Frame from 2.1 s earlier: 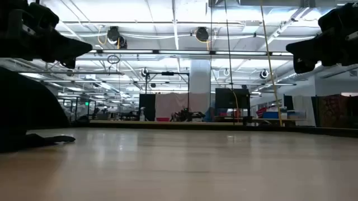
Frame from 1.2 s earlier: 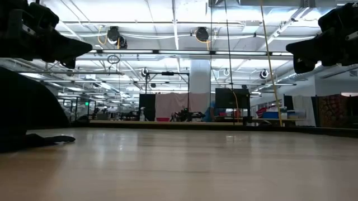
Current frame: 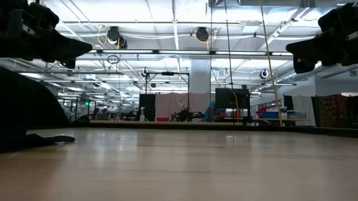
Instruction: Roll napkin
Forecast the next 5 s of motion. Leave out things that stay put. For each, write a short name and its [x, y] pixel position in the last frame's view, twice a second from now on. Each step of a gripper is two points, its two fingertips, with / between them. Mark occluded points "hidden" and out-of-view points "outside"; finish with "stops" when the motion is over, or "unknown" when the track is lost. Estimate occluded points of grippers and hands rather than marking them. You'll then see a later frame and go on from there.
black cloth napkin: [23, 112] [23, 112] [23, 112] [23, 112] [23, 112] [23, 112] [23, 112] [23, 112] [23, 112] [23, 112] [37, 109]
robot's left gripper: [91, 49]/[90, 49] [91, 49]/[90, 49] [91, 49]/[90, 49] [92, 48]/[91, 47] [94, 50]/[93, 49] [94, 48]/[94, 47] outside [106, 3]/[105, 1] [89, 21]/[88, 19] [95, 26]/[95, 24] [101, 30]/[101, 29]
robot's right gripper: [288, 53]/[288, 53] [288, 53]/[288, 53] [288, 53]/[288, 53] [285, 23]/[285, 23] outside [241, 10]/[241, 10] [221, 50]/[221, 50] [185, 106]/[185, 106] [99, 108]/[102, 110] [63, 148]/[75, 147] [97, 141]/[97, 141]

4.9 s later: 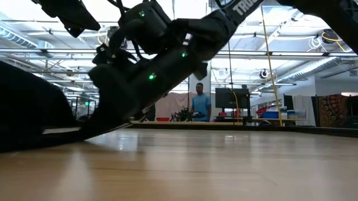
black cloth napkin: [28, 109] [73, 109] [159, 87] [166, 88] [169, 91] [166, 93] [156, 88] [126, 83] [125, 86] [127, 87] [138, 90]
robot's left gripper: [100, 28]/[99, 27] [113, 45]/[113, 44] [137, 11]/[137, 10] outside outside outside outside outside outside outside [150, 4]/[149, 2]
robot's right gripper: [84, 147]/[85, 146] [138, 89]/[138, 89] outside outside outside [184, 3]/[184, 3] [204, 28]/[206, 29] [177, 47]/[185, 54] [159, 65]/[171, 71] [154, 71]/[156, 71] [193, 70]/[193, 70]

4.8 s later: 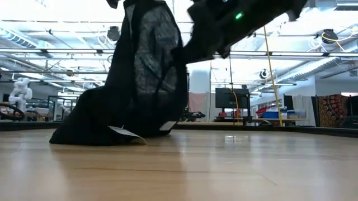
black cloth napkin: [133, 87] [145, 95] [157, 104] [166, 110] [165, 109] [154, 99] [143, 92] [140, 91] [140, 90] [154, 84] [178, 76]
robot's left gripper: outside [139, 41]/[136, 31] [123, 46]/[121, 39] [125, 86]/[117, 99] [135, 91]/[134, 95] [134, 11]/[134, 11] outside outside outside outside outside
robot's right gripper: [176, 68]/[176, 68] [211, 72]/[211, 72] [218, 79]/[218, 79] [217, 79]/[217, 79] [216, 78]/[216, 78] [208, 70]/[209, 71] [214, 100]/[219, 105] [168, 138]/[180, 137] [167, 127]/[169, 127] [209, 46]/[209, 46] outside

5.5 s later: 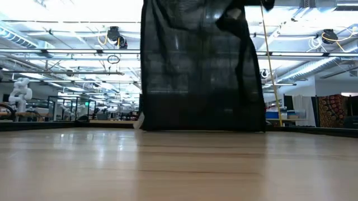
black cloth napkin: [201, 67] [197, 74] [198, 88] [177, 112] [162, 124] [165, 125] [171, 127] [172, 128] [171, 128] [176, 126] [200, 116]
robot's left gripper: outside [127, 1]/[127, 1] [98, 46]/[98, 46] [75, 74]/[75, 74] [70, 79]/[70, 79] [72, 80]/[72, 79] [65, 78]/[65, 78] [66, 77]/[65, 77] [67, 78]/[67, 77] [73, 78]/[72, 78] [100, 72]/[100, 72]
robot's right gripper: [233, 8]/[233, 8] [249, 31]/[249, 31] [282, 72]/[282, 72] [352, 102]/[331, 105] outside outside outside outside outside outside outside

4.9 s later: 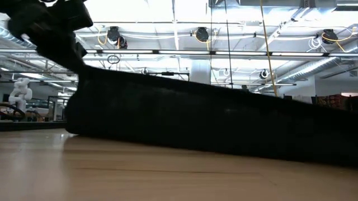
black cloth napkin: [199, 116] [207, 116] [210, 118] [220, 103] [228, 85] [220, 68] [218, 69] [213, 69] [204, 65] [206, 63] [201, 69]
robot's left gripper: [93, 76]/[93, 76] [101, 71]/[101, 71] [100, 75]/[100, 75] [66, 79]/[66, 79] [132, 35]/[132, 35] [150, 1]/[150, 1] outside outside outside outside outside

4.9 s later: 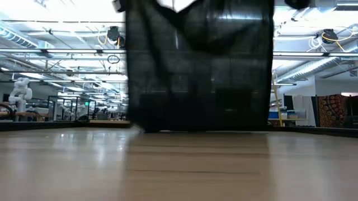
black cloth napkin: [200, 66] [206, 84] [212, 102] [218, 120] [219, 120] [219, 120] [219, 117] [218, 110] [216, 110] stops
robot's left gripper: outside outside [53, 13]/[50, 0] [127, 58]/[125, 37] [138, 126]/[139, 125] [140, 105]/[140, 105] [119, 126]/[126, 125] [122, 124]/[122, 124] [154, 106]/[155, 106] [151, 75]/[163, 61] [125, 112]/[139, 102]
robot's right gripper: outside [340, 5]/[340, 5] outside outside outside [346, 21]/[346, 21] [346, 21]/[346, 21] [337, 24]/[337, 24] [325, 28]/[325, 28] stops

